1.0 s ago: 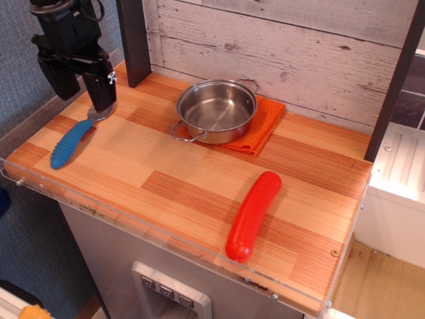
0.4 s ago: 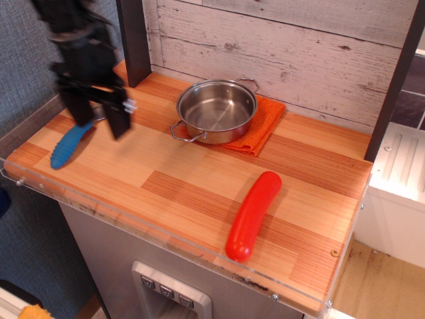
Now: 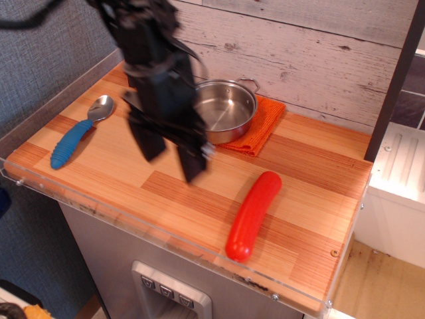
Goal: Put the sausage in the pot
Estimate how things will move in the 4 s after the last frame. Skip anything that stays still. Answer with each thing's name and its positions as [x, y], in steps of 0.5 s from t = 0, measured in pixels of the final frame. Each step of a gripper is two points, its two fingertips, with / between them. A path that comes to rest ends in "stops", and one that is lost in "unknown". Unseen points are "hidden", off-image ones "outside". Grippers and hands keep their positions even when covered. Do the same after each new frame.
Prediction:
red sausage: [252, 216] [252, 216] [252, 216] [253, 193] [242, 100] [237, 90] [230, 96] [222, 99] [222, 98]
black robot gripper: [153, 158]/[193, 180] [223, 200]/[265, 225] [233, 215]/[274, 242] [237, 195]/[262, 212] [225, 102]/[248, 116] [221, 91]/[245, 105] [212, 93]/[241, 109] [186, 79]/[220, 97] [148, 112]/[183, 133]

